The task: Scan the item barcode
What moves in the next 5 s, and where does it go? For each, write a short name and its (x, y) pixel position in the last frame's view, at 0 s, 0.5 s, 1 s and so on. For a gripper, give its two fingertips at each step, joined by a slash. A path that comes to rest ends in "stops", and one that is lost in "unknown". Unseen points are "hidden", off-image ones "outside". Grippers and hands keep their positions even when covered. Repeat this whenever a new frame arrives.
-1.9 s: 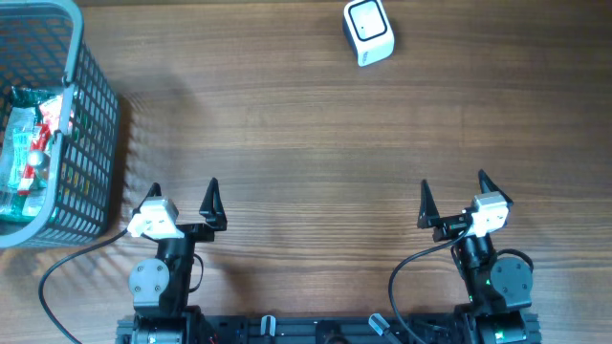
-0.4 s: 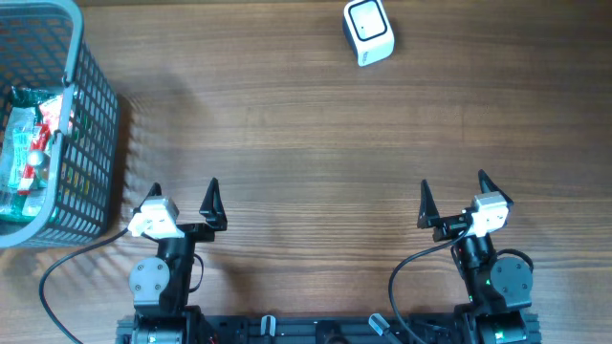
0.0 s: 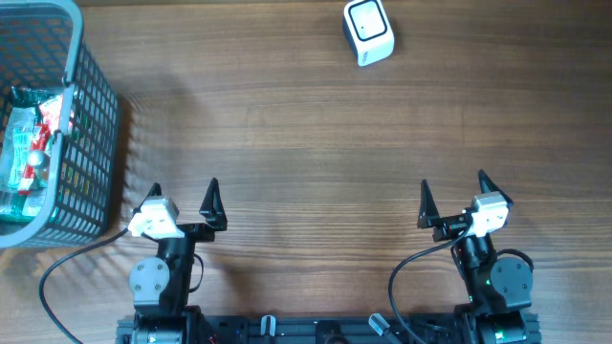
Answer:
pink tissue pack: (55, 114) (55, 114) (55, 114) hidden (55, 114) (55, 114) hidden hidden (84, 152) (84, 152) (88, 155)
robot's left gripper: (165, 184)/(213, 181) (172, 182)/(219, 183) (131, 136)/(195, 139) outside outside/(37, 80) (45, 129)/(82, 107) (67, 137)/(89, 124) (16, 84)/(37, 74) outside/(8, 57) (43, 123)/(83, 99) (68, 148)/(102, 129)

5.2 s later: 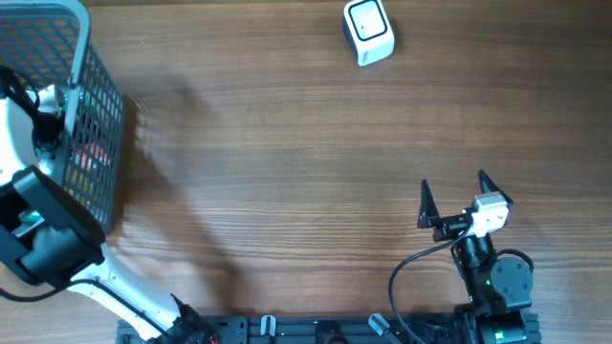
pink tissue pack: (90, 156) (84, 149) (71, 132) (62, 118) (69, 117) (73, 118) hidden hidden (228, 44) hidden hidden
small jar with green lid: (81, 102) (81, 103) (81, 106) (81, 109) hidden hidden hidden hidden (249, 78) (296, 108) (374, 158)
robot's left gripper: (80, 149)/(104, 136) (80, 138)/(92, 132) (41, 104)/(55, 98) (65, 106)/(77, 100) (67, 105)/(84, 97) (59, 117)/(98, 99) (78, 119)/(96, 111) outside/(16, 41) (112, 35)/(140, 32) (323, 107)/(345, 113) (369, 140)/(390, 144)

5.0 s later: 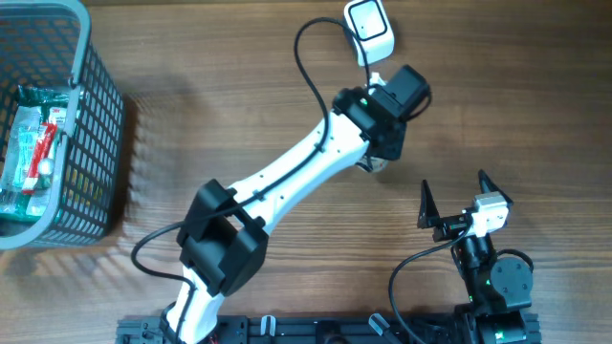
small jar with green lid: (374, 158) (378, 174) stops
yellow bottle with silver cap: (64, 176) (64, 176) (64, 176) (64, 176) (64, 176) (65, 177) (66, 178) (66, 179) (65, 180) (64, 181) (53, 166)
robot's left gripper: (369, 140)/(390, 144) (371, 159)/(404, 168) (361, 111)/(411, 124) outside/(60, 40) (3, 140)/(62, 115) (10, 171)/(58, 148) (29, 165)/(72, 153) (56, 169)/(77, 164) (51, 177)/(74, 170) (57, 173)/(76, 166) (57, 167)/(67, 163)

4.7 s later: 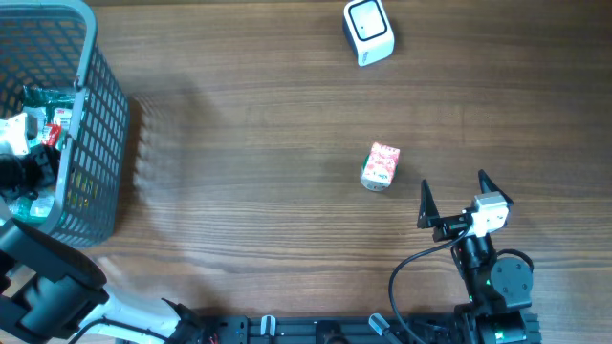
yellow bottle with silver cap: (64, 182) (46, 155) (10, 51) (170, 59) (304, 118) (347, 140) (348, 147) (344, 151) stops
robot's left gripper: (57, 172)/(75, 166) (43, 156)/(54, 152) outside (148, 37)/(164, 37) (314, 98)/(327, 102) (353, 108)/(365, 112) (332, 133)/(371, 145) (259, 12)/(321, 28) outside/(8, 73) (10, 161)/(61, 153) (31, 162)/(77, 160)

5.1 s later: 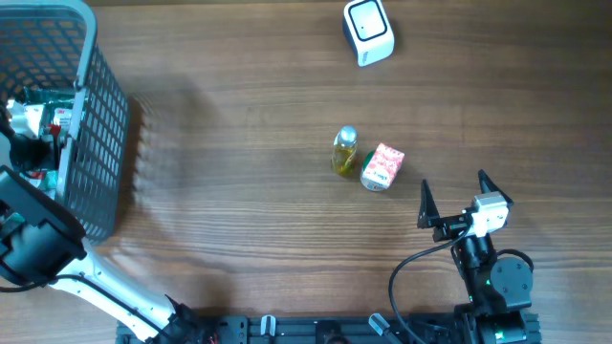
green flat packet with red strip: (40, 155) (23, 126) (5, 97) (150, 105) (263, 134) (264, 163) stops
robot's left gripper: (33, 161)/(78, 159) (56, 157)/(57, 156) outside (181, 68)/(183, 68) (264, 140)/(266, 140) (267, 164)/(274, 163) (247, 156)/(291, 150) (187, 137)/(231, 120) stops
robot's right gripper: (425, 182)/(477, 172) (425, 182)/(477, 172) (425, 182)/(477, 172) (425, 182)/(477, 172) (425, 182)/(477, 172) (425, 182)/(477, 172) (425, 182)/(477, 172) (425, 182)/(477, 172) (425, 182)/(477, 172) (416, 185)/(463, 173) (428, 184)/(477, 168)

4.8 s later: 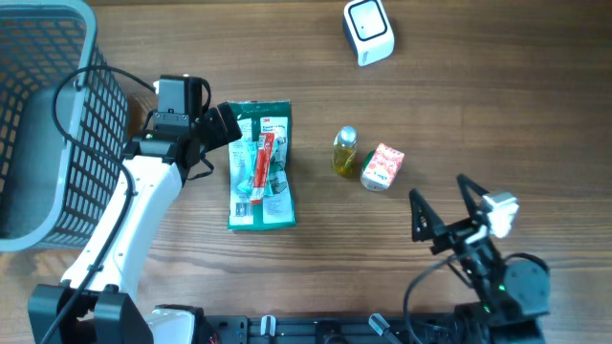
pink tissue pack: (383, 165) (383, 165) (383, 165) (382, 166) (378, 170) (337, 188) (304, 202) (304, 204) (312, 204) stops
robot's right gripper: (414, 191)/(458, 176) (423, 145)/(475, 137) (410, 154)/(435, 159) (393, 160)/(410, 166) (392, 169)/(393, 169) (351, 187)/(351, 187) (307, 195)/(309, 194) (296, 200)/(319, 195) (341, 165)/(374, 164) (366, 157)/(415, 163) (362, 161)/(408, 167)

